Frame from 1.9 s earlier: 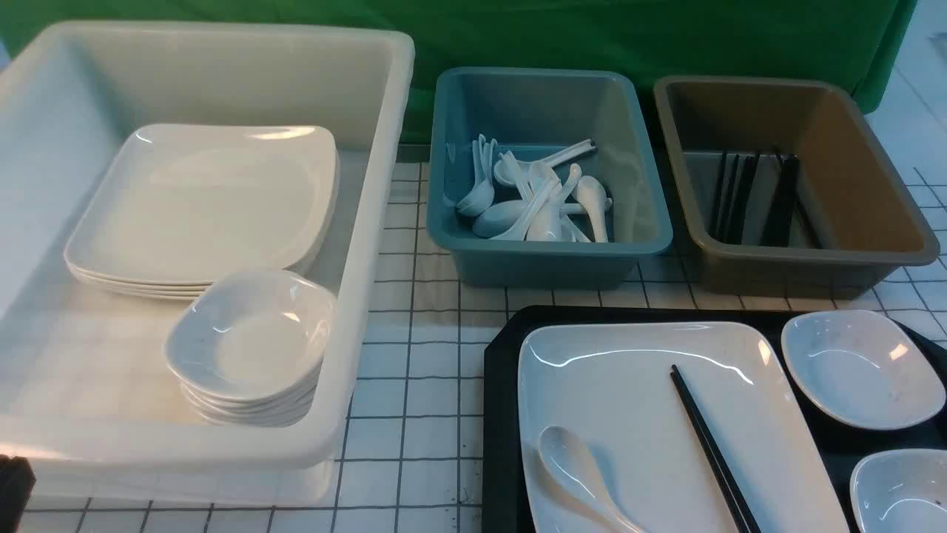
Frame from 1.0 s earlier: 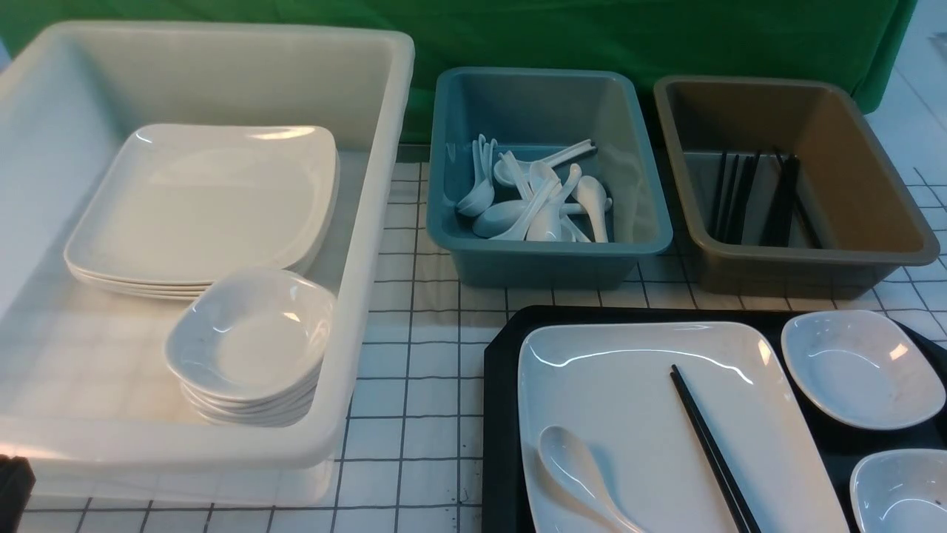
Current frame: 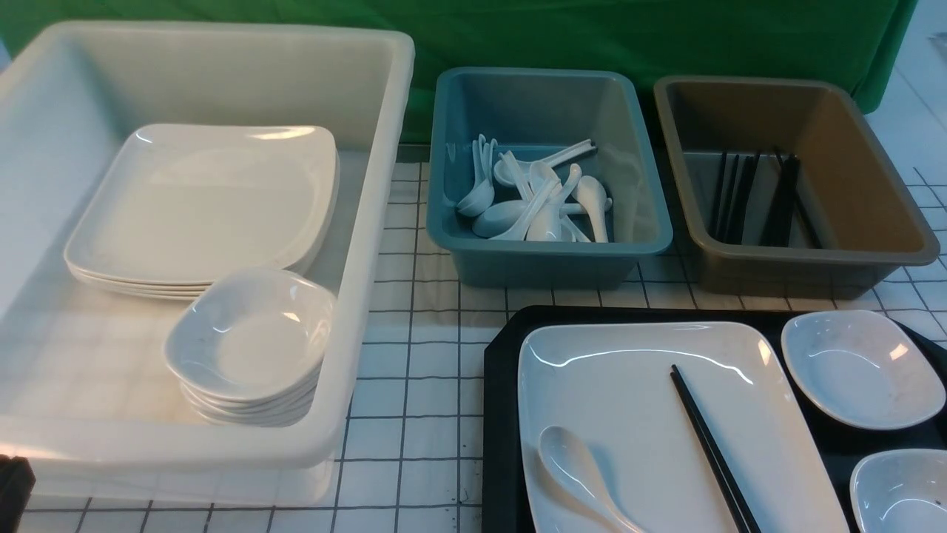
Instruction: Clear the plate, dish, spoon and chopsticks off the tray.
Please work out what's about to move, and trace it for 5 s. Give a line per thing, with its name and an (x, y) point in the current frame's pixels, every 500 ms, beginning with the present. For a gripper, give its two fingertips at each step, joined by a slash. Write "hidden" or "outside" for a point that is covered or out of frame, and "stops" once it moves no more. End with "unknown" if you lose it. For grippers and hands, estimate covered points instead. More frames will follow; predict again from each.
black chopsticks: (719, 457) (719, 457) (719, 457) (719, 457) (719, 457) (719, 457) (719, 457) (719, 457) (720, 462) (753, 438) (857, 177)
robot's right gripper: outside outside outside outside outside outside (813, 530)/(823, 529) (701, 481)/(751, 459) (696, 502)/(739, 479) (745, 488)/(761, 479) (818, 121)/(839, 118)

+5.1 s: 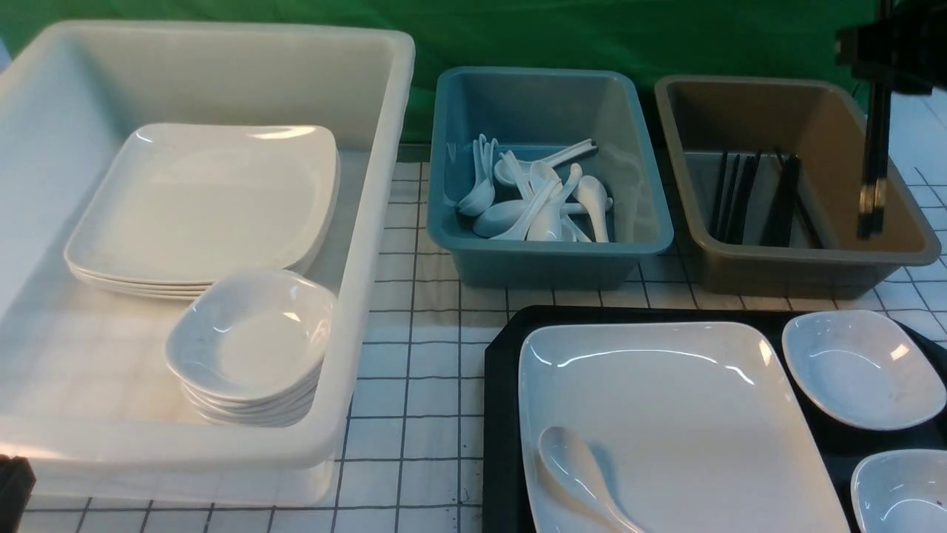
black chopsticks: (879, 116) (824, 121) (770, 202) stops
robot's left gripper: (14, 469)/(17, 469) (14, 469)/(17, 469) (14, 469)/(17, 469) (14, 469)/(17, 469) (12, 469)/(15, 469) outside (16, 422)/(15, 421) (158, 377)/(159, 376) outside outside (689, 520)/outside
robot's right gripper: (852, 63)/(874, 62) (812, 95)/(832, 98) (836, 154)/(843, 155) (886, 311)/(891, 310) (946, 512)/outside outside outside outside (943, 509)/outside (942, 502)/outside (940, 502)/outside

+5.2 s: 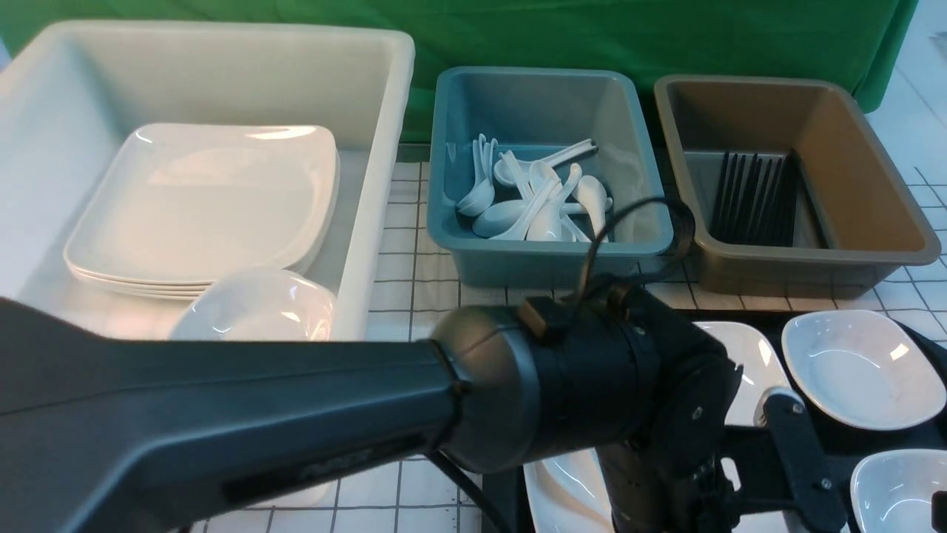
white soup spoon: (586, 480) (589, 483) (592, 486) hidden hidden hidden hidden hidden hidden (569, 102) (599, 176)
large white square plate: (672, 449) (675, 444) (678, 441) (677, 460) (676, 475) stops
robot's left gripper: outside (686, 515)/outside outside outside outside outside outside (663, 394)/(665, 398) outside/(631, 0) (586, 11)/(597, 12) (559, 111)/(594, 116)

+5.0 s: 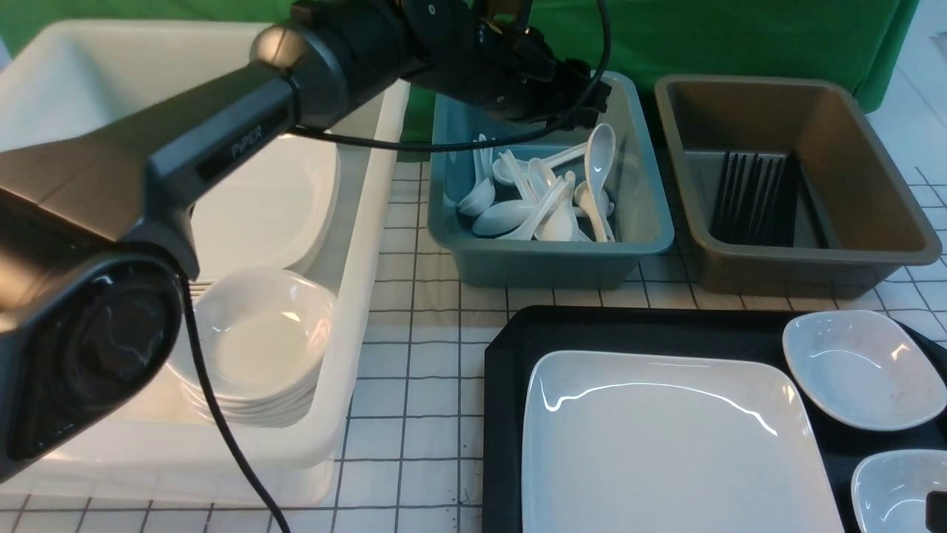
white soup spoon: (599, 175) (592, 198) (592, 198) (592, 198) (592, 198) (592, 198) (592, 198) hidden hidden (592, 198) (592, 198)
small white dish: (923, 509) (923, 509) (923, 509) (923, 509) hidden hidden (734, 352) (429, 347) (229, 299) (243, 315) (249, 326)
robot's left gripper: (561, 101)/(597, 107) (498, 86)/(499, 86) (448, 272)/(448, 273) (343, 483)/(344, 484) (348, 461)/(349, 461) (348, 459)/(349, 460) (182, 383)/(183, 383) outside outside outside outside
robot's right gripper: (933, 503)/outside outside outside outside outside outside (879, 474)/(890, 468) (444, 397)/(450, 385) (212, 329)/(216, 317) (226, 374)/(236, 329) (406, 243)/(418, 209)

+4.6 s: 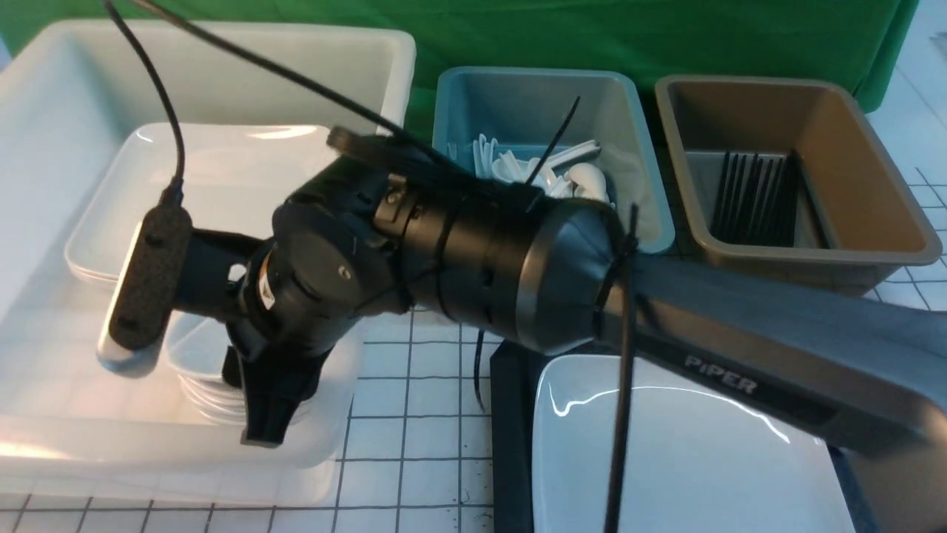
small white dish: hidden (867, 370) (867, 370) (867, 370) (867, 370) (877, 363) (929, 387) (643, 335) (269, 262) (236, 300) (245, 317)
robot's left gripper: outside outside outside (2, 323)/(4, 323) (12, 321)/(14, 321) (16, 332)/(18, 332) (34, 321)/(37, 321) (51, 288)/(54, 288) outside outside outside
robot's right gripper: (246, 382)/(258, 333) (490, 170)/(496, 161) (946, 309)/outside (846, 453)/(904, 413) (835, 449)/(862, 398) (841, 441)/(852, 417) (906, 453)/(916, 440) (866, 350)/(875, 345) (311, 315)/(316, 302) (230, 337)/(232, 324) (243, 365)/(257, 314)

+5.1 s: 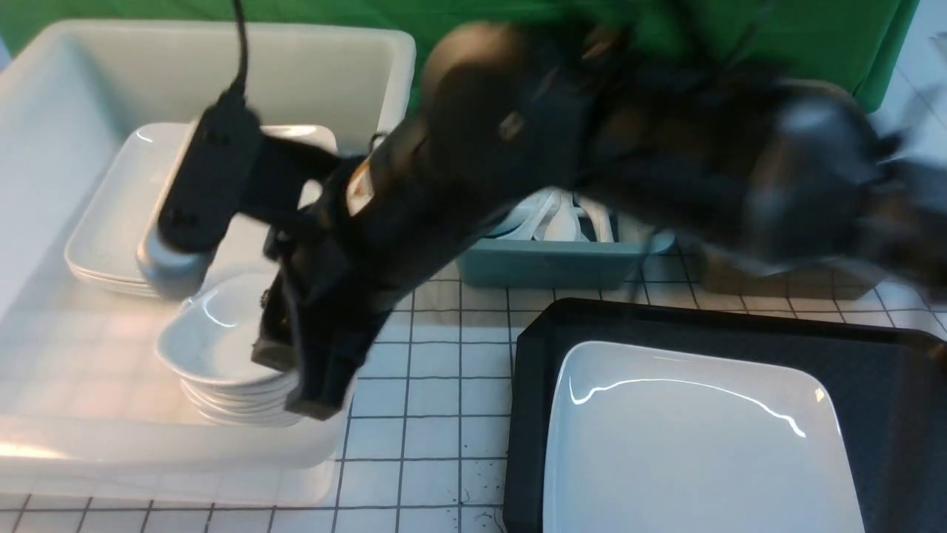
large white square plate: (701, 477) (701, 477) (701, 477) (701, 477) (701, 477) (715, 479) (744, 481) (748, 481) (751, 481) (746, 468) (759, 455)
robot's left gripper: outside (138, 243)/(141, 241) (415, 391)/(418, 392) (516, 427)/(524, 430) (491, 416)/(513, 424) (498, 391)/(525, 401) (515, 390)/(564, 397) (561, 500)/(630, 509) (587, 498)/(653, 496) (641, 493)/(702, 497) (668, 490)/(703, 489)
robot's right gripper: (260, 359)/(274, 308) (654, 160)/(657, 154) outside outside (847, 489)/(884, 498) (831, 509)/(846, 515) (882, 513)/(898, 518) (883, 514)/(899, 518) (884, 514)/(901, 519) (872, 508)/(889, 512) (877, 514)/(893, 517)

